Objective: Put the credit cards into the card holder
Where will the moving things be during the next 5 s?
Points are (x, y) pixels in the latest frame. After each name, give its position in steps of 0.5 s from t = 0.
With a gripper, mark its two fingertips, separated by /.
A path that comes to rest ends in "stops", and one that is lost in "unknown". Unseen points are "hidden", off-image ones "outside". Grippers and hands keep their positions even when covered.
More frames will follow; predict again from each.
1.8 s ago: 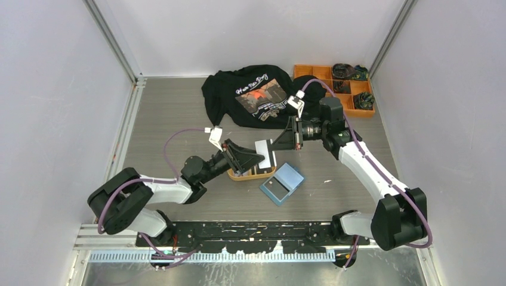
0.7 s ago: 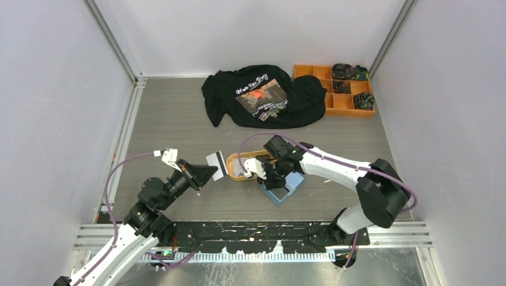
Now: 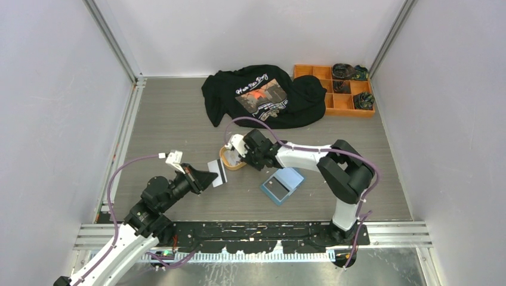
white card with black stripe: (217, 172) (236, 170) (249, 167) (254, 163) (259, 165) (260, 171) (261, 175) (256, 181) (263, 188) stops
robot's left gripper: (217, 173)/(217, 173) (232, 176)/(232, 177) (252, 161)/(252, 162) (256, 159)/(256, 160) (243, 152)/(245, 158) (248, 163)/(249, 170) (257, 171)/(257, 173) (251, 178)/(251, 178) (258, 186)/(258, 186) (258, 185)/(258, 185) (259, 182)/(260, 182)
robot's right gripper: (253, 162)/(254, 162) (268, 156)/(274, 143) (262, 166)/(265, 158) (261, 163)/(261, 163) (265, 168)/(265, 168) (267, 178)/(267, 178) (267, 179)/(267, 179) (283, 177)/(284, 161) (307, 189)/(306, 170) (305, 187)/(304, 171) (298, 190)/(296, 183)

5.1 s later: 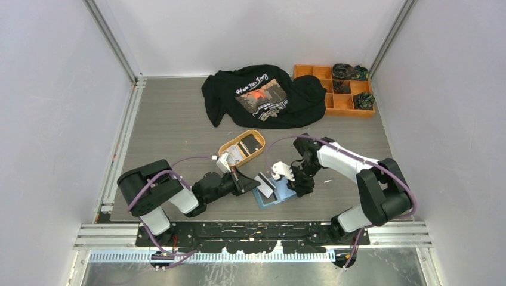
white card with black stripe: (265, 185) (264, 185) (266, 193) (267, 191) (268, 190) (268, 191) (269, 192) (269, 195) stops
robot's left gripper: (259, 182)/(260, 182) (258, 182)/(258, 182) (260, 190)/(260, 190) (262, 189)/(263, 188) (262, 186)/(262, 186) (263, 189)/(263, 188) (264, 190)/(264, 189) (263, 191)/(264, 191) (263, 192)/(263, 192) stops
robot's right gripper: (298, 196)/(296, 189) (300, 194)/(294, 173) (297, 199)/(291, 177) (300, 199)/(295, 178) (299, 198)/(296, 182) (298, 199)/(295, 185) (297, 199)/(295, 186) (293, 197)/(290, 185) stops

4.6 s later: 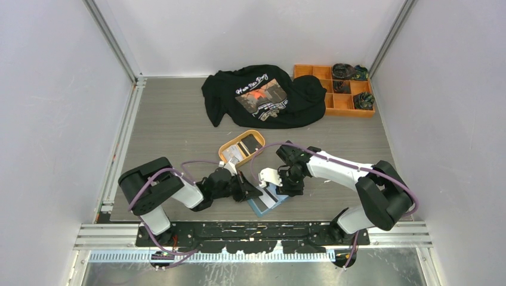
white card with black stripe: (268, 197) (268, 197) (269, 198) (270, 196) hidden hidden hidden hidden hidden (272, 187) hidden
robot's left gripper: (261, 194)/(262, 193) (261, 194)/(261, 194) (263, 194)/(263, 193) (265, 192)/(265, 192) (264, 191)/(265, 191) (265, 191)/(266, 190) (265, 191)/(266, 190) (265, 191)/(267, 189) (264, 190)/(265, 189) (254, 193)/(256, 192) (243, 193)/(244, 192)
robot's right gripper: (291, 196)/(289, 187) (290, 195)/(288, 188) (290, 196)/(288, 188) (290, 196)/(288, 188) (286, 195)/(284, 180) (269, 207)/(268, 206) (265, 201)/(265, 201) (269, 196)/(269, 195) (275, 189)/(275, 188) (269, 195)/(268, 193) (266, 194)/(266, 193)

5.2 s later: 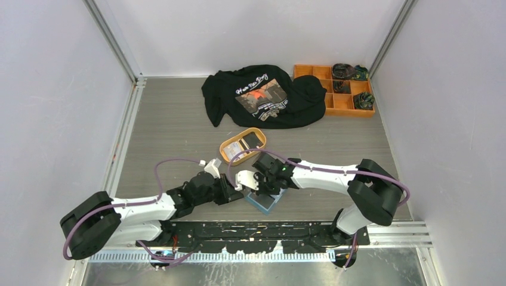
robot's left gripper: (241, 195)/(243, 195) (242, 198)/(246, 197) (233, 179)/(244, 180) (230, 189)/(240, 189) (242, 193)/(250, 192) (244, 194)/(252, 192) (244, 196)/(252, 194) (245, 196)/(253, 194) (246, 196)/(254, 194) (247, 195)/(255, 193) (249, 193)/(257, 191)
robot's right gripper: (267, 190)/(267, 189) (272, 177)/(274, 169) (276, 169)/(283, 164) (278, 175)/(284, 173) (281, 178)/(286, 176) (281, 178)/(286, 177) (281, 179)/(286, 177) (282, 179)/(287, 178) (281, 179)/(285, 178) (278, 178)/(281, 178) (277, 177)/(279, 177)

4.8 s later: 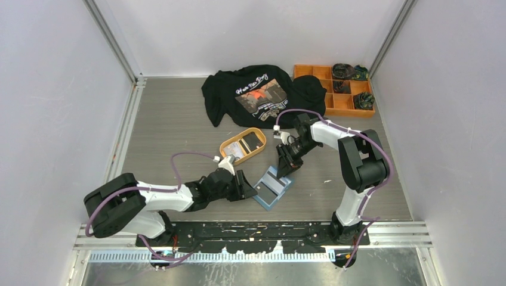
robot's left gripper: (248, 193)/(256, 192) (248, 191)/(256, 190) (248, 191)/(256, 190) (250, 189)/(258, 188) (250, 189)/(258, 188) (250, 189)/(259, 188) (250, 189)/(259, 188) (251, 186)/(261, 186) (255, 183)/(265, 182) (258, 181)/(268, 178) (259, 179)/(269, 176)

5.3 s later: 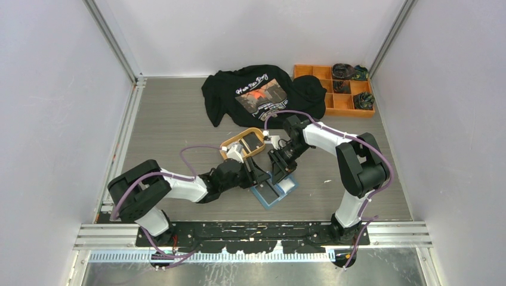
robot's left gripper: (260, 178)/(269, 175) (259, 177)/(268, 174) (259, 178)/(268, 175) (260, 179)/(269, 176) (260, 178)/(269, 175) (260, 179)/(269, 176) (258, 181)/(268, 178) (256, 181)/(266, 178) (242, 172)/(254, 172) (214, 159)/(233, 160) (212, 163)/(225, 159)
robot's right gripper: (273, 183)/(276, 182) (275, 182)/(278, 180) (282, 191)/(285, 180) (285, 198)/(284, 177) (283, 193)/(283, 174) (281, 193)/(283, 174) (280, 194)/(282, 176) (280, 186)/(284, 170) (280, 174)/(289, 159) (272, 152)/(283, 136) (233, 152)/(246, 147)

